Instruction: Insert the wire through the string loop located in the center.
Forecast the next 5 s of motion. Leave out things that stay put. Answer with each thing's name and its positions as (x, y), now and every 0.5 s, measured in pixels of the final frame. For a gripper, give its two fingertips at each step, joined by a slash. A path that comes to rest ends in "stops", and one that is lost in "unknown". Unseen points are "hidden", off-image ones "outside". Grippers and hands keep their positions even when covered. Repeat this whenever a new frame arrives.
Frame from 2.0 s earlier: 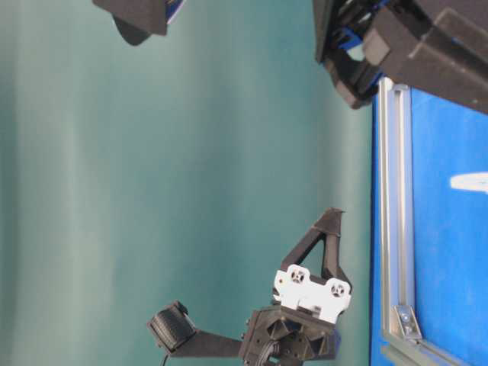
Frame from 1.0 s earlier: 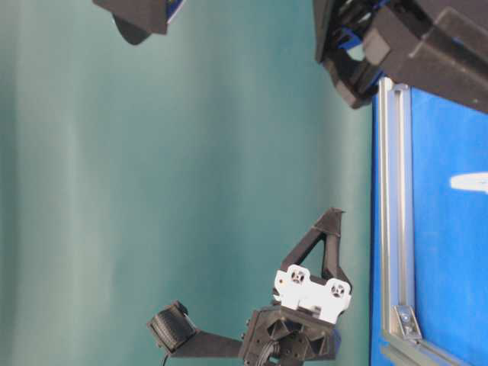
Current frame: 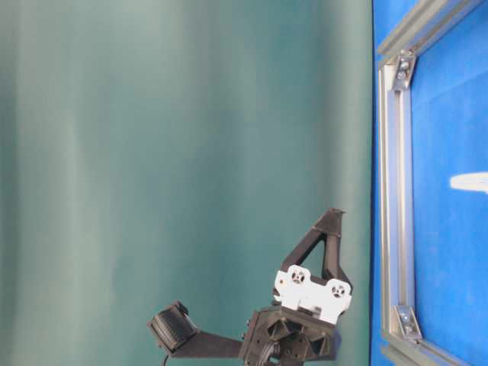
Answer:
black USB wire: hidden hidden (470, 119) (470, 119) (470, 119) (470, 119) (470, 119) (470, 120) (468, 172) (470, 207) (471, 209)
right gripper: outside outside (473, 53)/(461, 60) (473, 53)/(461, 60) (473, 53)/(461, 60) (473, 53)/(461, 60) (473, 53)/(461, 60) (472, 55)/(461, 62) (475, 120)/(462, 128) (480, 168)/(466, 174) (481, 169)/(467, 175)

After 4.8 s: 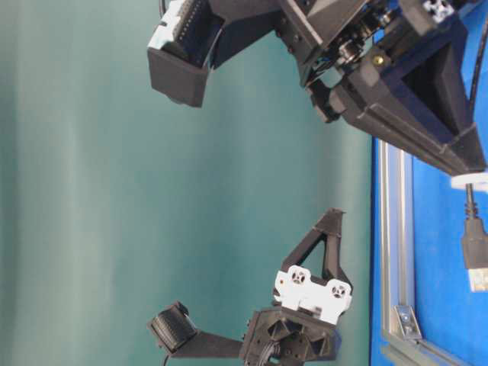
left gripper: (342, 211)/(338, 210) (350, 211)/(344, 209) (362, 215)/(356, 213) (399, 233)/(391, 229) (426, 241)/(398, 232) (464, 244)/(418, 236) (485, 245)/(443, 237) (486, 244)/(461, 234) (486, 241)/(474, 235) (486, 238)/(485, 236) (486, 238)/(485, 236)

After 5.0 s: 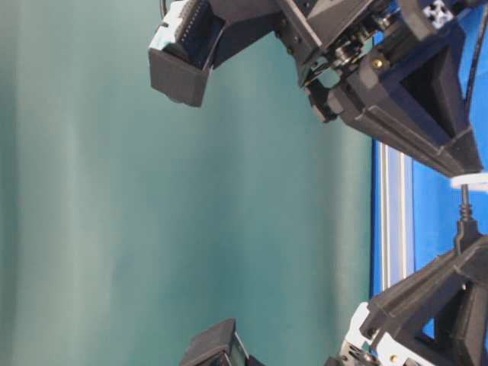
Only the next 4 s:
black USB wire: (465, 210) (463, 211) (457, 257) (466, 301) (475, 322) (481, 332) hidden hidden hidden
right gripper: (477, 171)/(461, 175) (486, 146)/(463, 170) (486, 137)/(460, 166) (486, 135)/(460, 165) (486, 135)/(461, 165) (486, 134)/(461, 164) (486, 132)/(458, 162) (466, 125)/(423, 155) (430, 117)/(379, 146)

